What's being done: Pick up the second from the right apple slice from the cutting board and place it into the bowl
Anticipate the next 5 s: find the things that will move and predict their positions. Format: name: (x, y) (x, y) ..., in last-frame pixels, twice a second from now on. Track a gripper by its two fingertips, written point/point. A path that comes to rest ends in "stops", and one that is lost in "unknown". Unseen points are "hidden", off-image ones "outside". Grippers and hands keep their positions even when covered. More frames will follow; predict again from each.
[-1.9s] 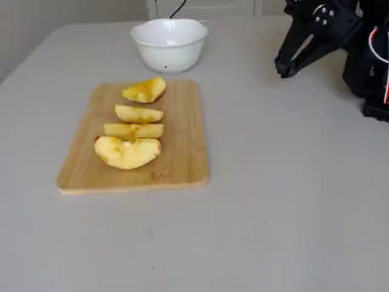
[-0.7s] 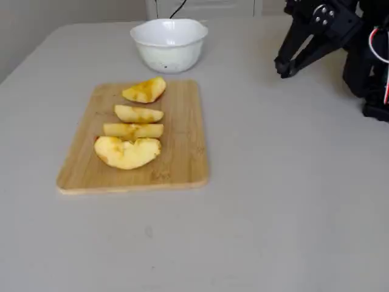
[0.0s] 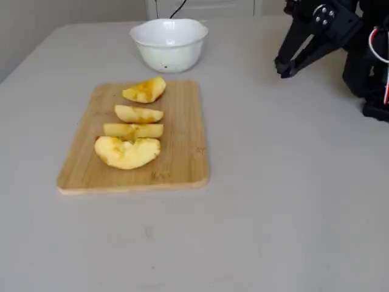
apple slice: (139, 114) (139, 114) (139, 114) (139, 114) (139, 114) (142, 113) (147, 111) (148, 114) (126, 13) (148, 18) hidden
black gripper: (279, 72)/(284, 77) (279, 72)/(284, 77) (270, 77)/(275, 81) (234, 82)/(248, 82) (159, 87)/(191, 79) (131, 99)/(163, 87) (137, 115)/(156, 103) (135, 123)/(152, 111) (111, 15)/(135, 12) (136, 20)/(157, 20) (144, 30)/(174, 33)

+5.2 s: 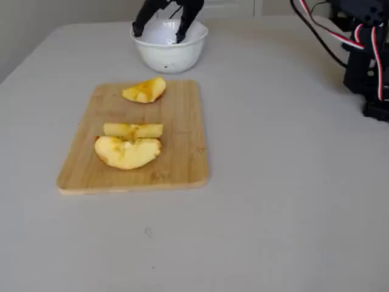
black gripper: (137, 35)/(179, 42) (116, 1)/(166, 17) outside outside outside (287, 21)/(290, 27) (279, 63)/(284, 69) (277, 72)/(283, 77) stops

